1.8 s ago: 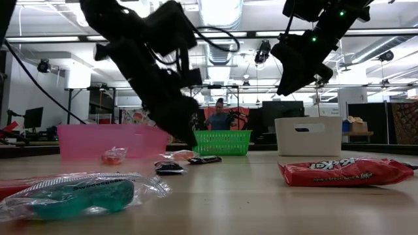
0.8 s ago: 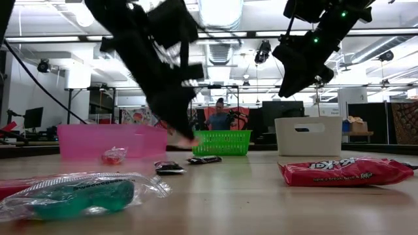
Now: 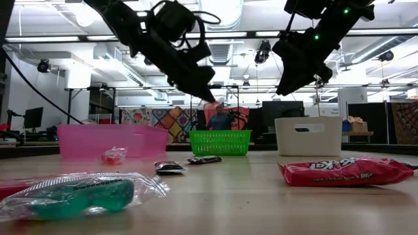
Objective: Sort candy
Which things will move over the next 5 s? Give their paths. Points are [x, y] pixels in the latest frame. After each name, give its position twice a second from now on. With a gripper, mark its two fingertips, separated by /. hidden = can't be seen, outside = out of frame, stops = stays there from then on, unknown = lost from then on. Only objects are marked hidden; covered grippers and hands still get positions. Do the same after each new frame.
dark brown wrapped chocolate bar: [204, 159] [204, 159] [204, 159] [204, 159] [204, 159] [199, 160] [190, 161] stops
robot's left gripper: [213, 100]/[213, 100] [207, 91]/[210, 92] [174, 81]/[175, 78] [153, 87]/[152, 83] [151, 88]/[150, 84] [163, 81]/[163, 78] [166, 97]/[162, 99] [177, 120]/[176, 122] [185, 143]/[188, 143] [185, 172]/[189, 176] [185, 160]/[185, 160]
robot's right gripper: [279, 93]/[283, 94] [278, 93]/[281, 95] [260, 83]/[259, 84] [224, 123]/[216, 120] [211, 158]/[204, 153] [210, 168]/[208, 167] [187, 151]/[187, 151] [194, 130]/[194, 130] [225, 83]/[225, 83] [229, 72]/[229, 72] [232, 74]/[232, 74]

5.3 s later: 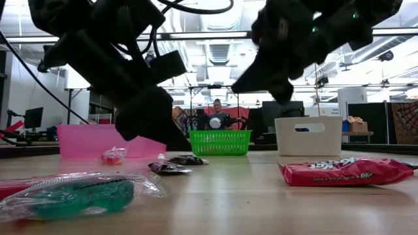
dark brown wrapped chocolate bar: [187, 160] [187, 161] [186, 160] [181, 157] [183, 157] [190, 151] [239, 115] [289, 103] hidden hidden hidden
robot's left gripper: [189, 147]/[189, 147] [170, 136]/[170, 136] [164, 158]/[164, 158] [161, 165]/[161, 165] [165, 168]/[165, 168] [162, 163]/[162, 163] [168, 105]/[168, 105] [172, 84]/[172, 84] [172, 84]/[172, 84] [167, 104]/[161, 102] [133, 143]/[122, 149]
robot's right gripper: [234, 90]/[234, 90] [235, 105]/[235, 105] [210, 120]/[217, 129] [194, 142]/[211, 159] [186, 148]/[199, 161] [193, 151]/[194, 152] [239, 96]/[240, 97] [301, 91]/[302, 91] [302, 98]/[308, 97] [290, 93]/[296, 92] [289, 91]/[295, 91]

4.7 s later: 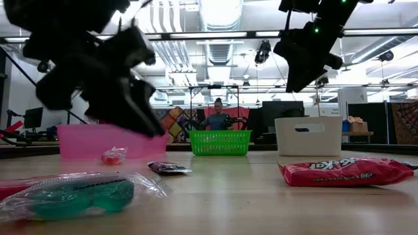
red candy in clear wrapper: [114, 156] [114, 156] [114, 157] [132, 139] [174, 111] [214, 106] hidden hidden hidden hidden hidden
brown wrapped candy bar: [398, 166] [398, 166] [398, 166] [398, 166] [398, 166] [398, 166] [398, 166] [398, 166] [398, 166] [398, 166] [389, 164]
robot's left gripper: [163, 133]/[155, 135] [124, 142]/[112, 148] [120, 149]/[114, 153] [122, 148]/[122, 148] [198, 80]/[198, 80] [217, 102]/[217, 102] [217, 107]/[220, 109] [211, 83]/[214, 84] [191, 44]/[192, 41] [190, 48]/[191, 45] [190, 51]/[192, 48]
robot's right gripper: [289, 91]/[295, 91] [289, 92]/[295, 92] [290, 93]/[295, 93] [291, 93]/[296, 93] [290, 91]/[296, 92] [290, 91]/[296, 91] [290, 91]/[296, 92] [324, 86]/[320, 90] [346, 116]/[337, 117] [397, 150]/[379, 146] [405, 168]/[386, 162]

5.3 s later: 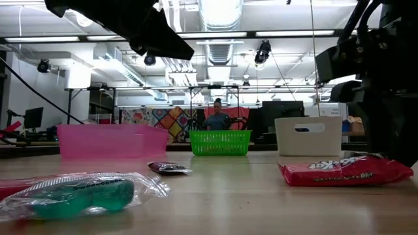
brown wrapped candy bar: [377, 161] [345, 132] [313, 103] [300, 101] [295, 114] hidden hidden hidden hidden hidden hidden
red KitKat bar: [44, 186] [44, 186] [44, 186] [44, 186] [44, 186] [44, 186] [44, 186] [44, 186] [44, 186] [48, 184] [54, 177]
robot's left gripper: [191, 56]/[193, 53] [193, 60]/[194, 57] [193, 53]/[194, 52] [185, 65]/[185, 65] [174, 79]/[172, 78] [165, 89]/[159, 87] [156, 94]/[147, 93] [129, 90]/[113, 69] [112, 149]/[90, 140] [103, 174]/[84, 178] [97, 152]/[83, 159]
robot's right gripper: [395, 173]/[379, 167] [384, 164]/[383, 164] [319, 83]/[319, 83] [304, 105]/[306, 105] [296, 108]/[301, 108] [286, 96]/[290, 97] [277, 66]/[278, 71] [277, 51]/[277, 57] [283, 64]/[283, 69] [281, 63]/[281, 67] [279, 63]/[280, 67]

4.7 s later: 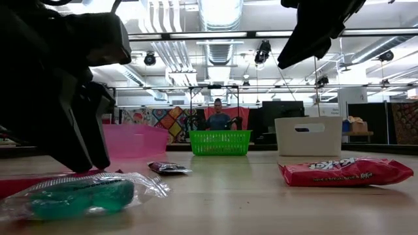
red KitKat bar: [51, 183] [57, 173] [57, 172] [60, 172] [53, 173] [51, 174] [51, 174] [52, 173] [55, 169] stops
robot's left gripper: [100, 172]/[83, 179] [88, 139]/[67, 142] [69, 162]/[55, 166] [66, 165]/[57, 167] [66, 154]/[66, 154] [66, 134]/[58, 135] [67, 158]/[38, 169] [58, 172]/[42, 181] [56, 156]/[46, 159] [102, 90]/[100, 89] [88, 116]/[84, 115]
robot's right gripper: [281, 63]/[281, 67] [277, 62]/[278, 66] [276, 65]/[277, 69] [277, 69]/[278, 73] [276, 69]/[277, 73] [275, 68]/[276, 72] [274, 67]/[275, 71] [272, 65]/[274, 69] stops

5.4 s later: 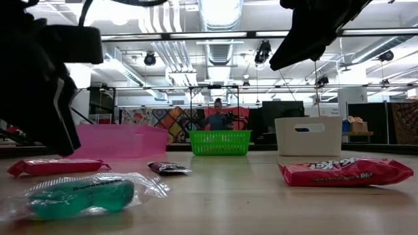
red KitKat bar: [58, 167] [58, 165] [58, 163] [63, 157] [84, 126] [115, 94] [125, 100] hidden hidden hidden hidden
robot's left gripper: [76, 147]/[69, 153] [64, 169]/[58, 178] [63, 166]/[60, 169] [65, 149]/[65, 149] [81, 125]/[81, 125] [116, 78]/[116, 78] [127, 108]/[127, 108] [127, 111]/[131, 111] [166, 82]/[169, 80] [181, 51]/[183, 48] [187, 44]/[189, 42]
robot's right gripper: [272, 65]/[273, 68] [273, 66]/[273, 70] [274, 68]/[275, 72] [274, 68]/[275, 72] [274, 68]/[275, 72] [274, 68]/[274, 71] [273, 67]/[274, 71] [272, 66]/[274, 71] [294, 57]/[295, 69] [399, 78]/[397, 90] outside

